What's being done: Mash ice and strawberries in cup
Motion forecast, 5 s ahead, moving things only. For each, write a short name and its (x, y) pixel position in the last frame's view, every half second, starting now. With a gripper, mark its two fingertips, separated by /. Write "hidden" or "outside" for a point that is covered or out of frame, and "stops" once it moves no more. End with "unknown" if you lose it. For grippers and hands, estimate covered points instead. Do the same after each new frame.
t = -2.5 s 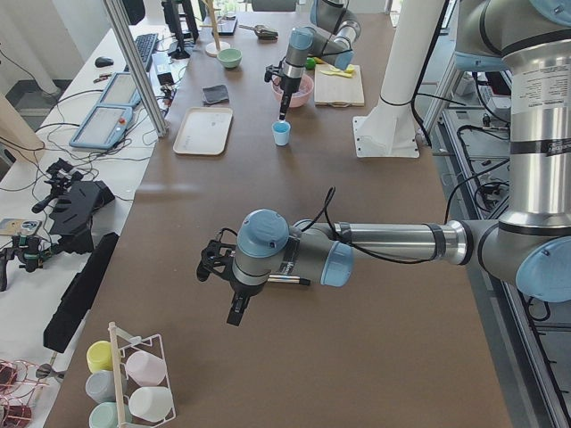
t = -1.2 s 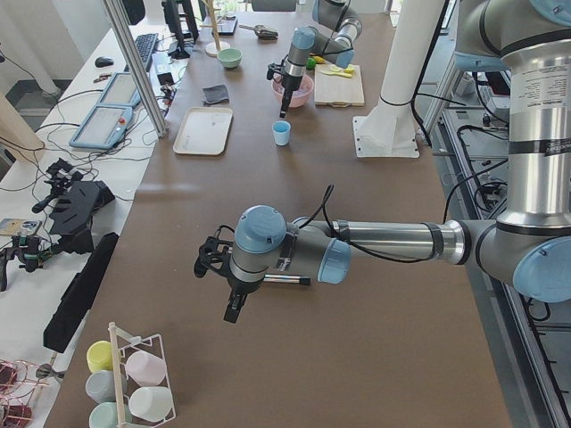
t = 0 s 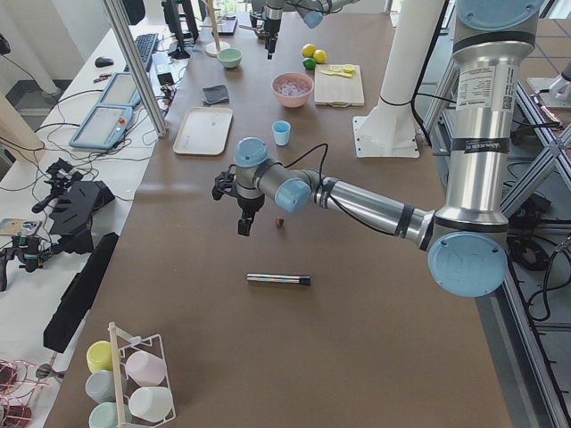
small red strawberry: (279, 222) (279, 222) (279, 222) (279, 222) (279, 222) (279, 222) (279, 222) (279, 222) (277, 216) (273, 204) (273, 182)
robot's left gripper: (247, 234)/(256, 212) (257, 218)/(261, 198) (268, 219)/(273, 200) (270, 228)/(277, 210) (271, 226)/(276, 214) (272, 226)/(275, 218) (273, 226)/(276, 217) (274, 226)/(277, 218) (277, 227)/(279, 221) (273, 212)/(275, 206) (261, 169)/(263, 163)
robot's right gripper: (269, 60)/(267, 51) (264, 48)/(261, 40) (263, 41)/(259, 33) (263, 39)/(260, 31) (264, 37)/(261, 30) (265, 31)/(262, 24) (268, 23)/(264, 16) (269, 21)/(266, 14) (270, 19)/(267, 13) (271, 16)/(268, 9) (271, 13)/(269, 7)

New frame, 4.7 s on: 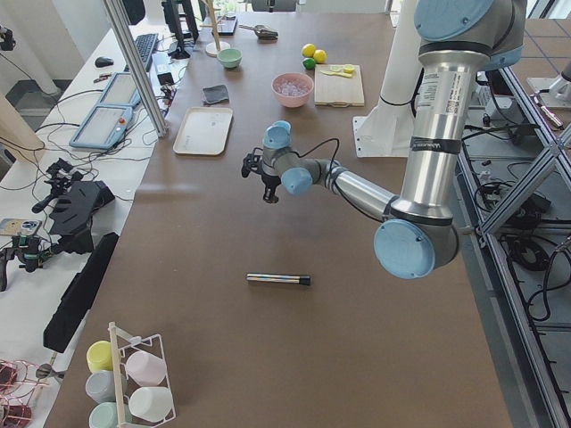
small red strawberry: (271, 200) (274, 172) (276, 145) (278, 124) hidden hidden hidden hidden hidden hidden hidden
robot's left gripper: (267, 198)/(269, 192) (261, 153)/(262, 148) (269, 128)/(269, 123) (277, 127)/(277, 122) (278, 129)/(278, 124) (276, 133)/(277, 120) (262, 163)/(265, 147) (246, 215)/(253, 196) (239, 278)/(248, 255) (242, 292)/(249, 268) (250, 287)/(255, 263)

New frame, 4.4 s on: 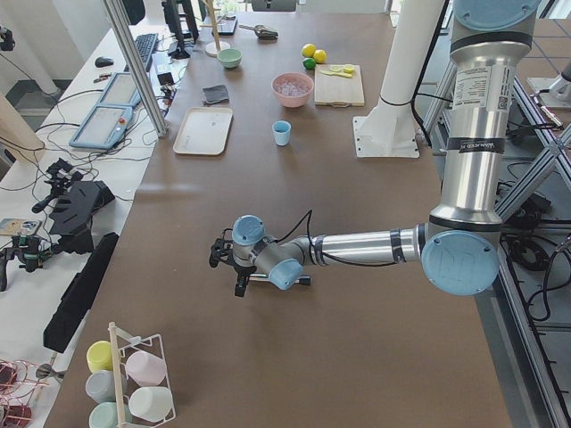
steel muddler with black tip: (278, 279) (278, 279) (278, 279) (278, 279) (279, 275) (261, 229) (240, 176) (234, 131) (251, 99) (260, 88) (262, 102)
robot's left gripper: (241, 292)/(248, 268) (248, 287)/(253, 263) (256, 286)/(261, 262) (257, 284)/(262, 265) (260, 278)/(262, 271) (248, 252)/(251, 245) (221, 192)/(225, 186) (218, 117)/(223, 112) (233, 70)/(238, 66) (250, 76)/(256, 71) (251, 91)/(256, 87)

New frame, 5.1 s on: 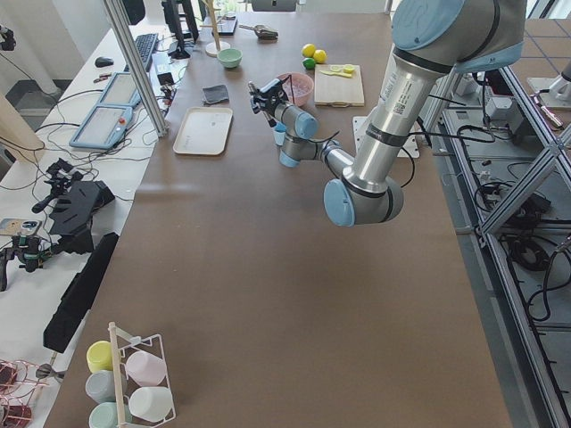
steel muddler with black tip: (262, 104) (266, 100) (270, 96) (270, 101) (270, 106) (270, 109) (270, 107) (270, 105) (262, 134) (253, 170) (244, 206)
robot's left gripper: (251, 93)/(256, 89) (252, 90)/(257, 86) (260, 86)/(265, 82) (261, 94)/(267, 90) (260, 100)/(265, 97) (257, 96)/(262, 93) (257, 96)/(262, 92) (260, 96)/(265, 92) (241, 87)/(246, 82) (216, 119)/(219, 113) (219, 192)/(221, 184)

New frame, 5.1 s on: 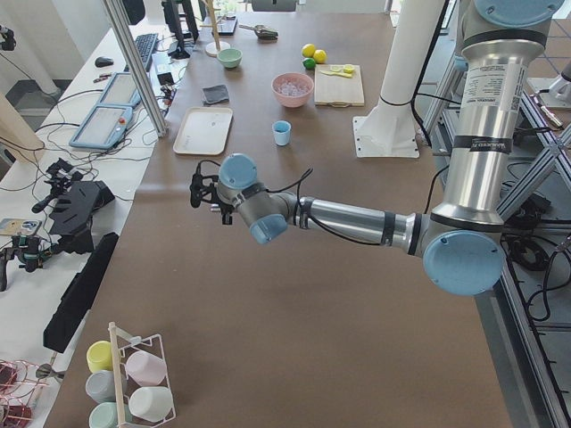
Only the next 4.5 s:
steel muddler with black tip: (243, 212) (254, 246) (264, 280) (275, 314) stops
robot's left gripper: (224, 209)/(224, 200) (248, 283)/(249, 274) (255, 313)/(256, 304) (256, 317)/(257, 309) (247, 309)/(253, 288) (239, 289)/(246, 262) (224, 262)/(235, 234) (230, 275)/(239, 244) (228, 292)/(238, 260) (231, 301)/(241, 269)

